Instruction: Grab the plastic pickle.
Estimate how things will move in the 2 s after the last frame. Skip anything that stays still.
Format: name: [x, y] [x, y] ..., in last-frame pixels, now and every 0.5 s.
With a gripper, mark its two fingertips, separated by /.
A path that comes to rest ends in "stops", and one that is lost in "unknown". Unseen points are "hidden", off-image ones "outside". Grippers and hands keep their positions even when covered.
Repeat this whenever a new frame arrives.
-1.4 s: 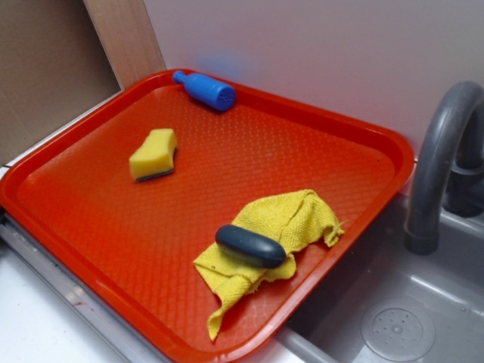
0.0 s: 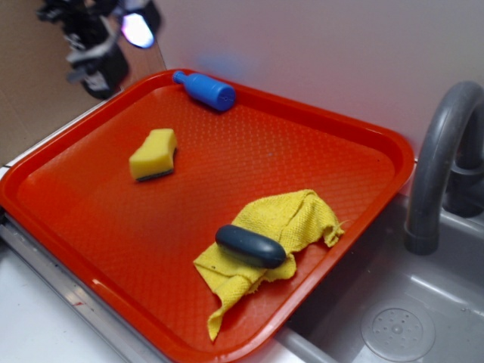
robot's right gripper: [145, 43]/[113, 82] [193, 135]/[133, 176] [218, 205]/[160, 249] [255, 234]/[199, 278] [250, 247]/[216, 279]

